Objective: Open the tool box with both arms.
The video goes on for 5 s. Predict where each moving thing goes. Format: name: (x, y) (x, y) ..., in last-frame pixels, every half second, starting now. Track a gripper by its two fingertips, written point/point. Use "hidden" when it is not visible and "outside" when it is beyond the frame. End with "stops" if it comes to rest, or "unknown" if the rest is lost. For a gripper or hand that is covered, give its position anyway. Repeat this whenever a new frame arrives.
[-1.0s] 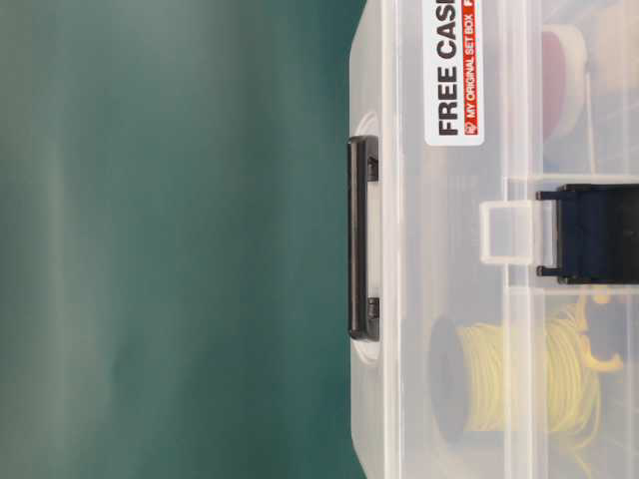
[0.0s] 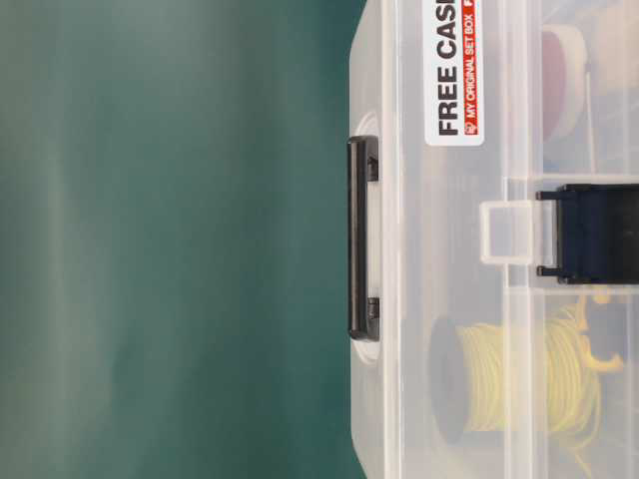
translucent plastic toolbox lid: (437, 237) (437, 237) (437, 237) (437, 237) (437, 237) (421, 237) (387, 238) (353, 238) (323, 240) (309, 237) (309, 232)

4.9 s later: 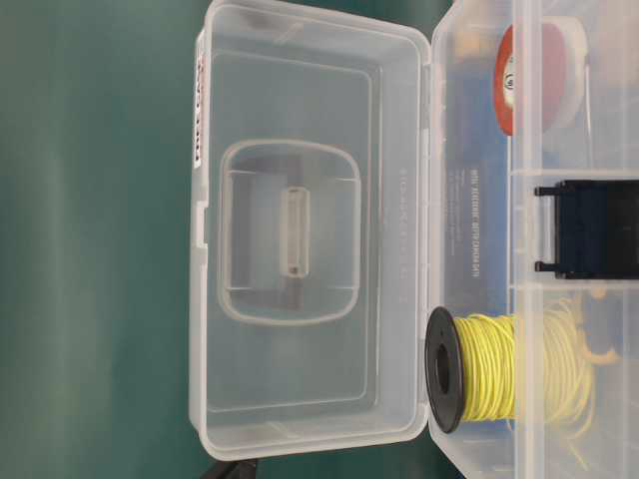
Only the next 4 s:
translucent plastic toolbox lid: (308, 232) (315, 235) (322, 238) (338, 239) (351, 238) stops
left gripper: (243, 447)/(254, 452) (251, 433)/(262, 437) (261, 425)/(272, 429) (269, 449)/(277, 452) outside outside outside outside outside
right gripper: outside outside (274, 55)/(285, 48) (273, 42)/(282, 36) (262, 15)/(271, 10) (278, 35)/(288, 28) (286, 43)/(311, 14) outside outside

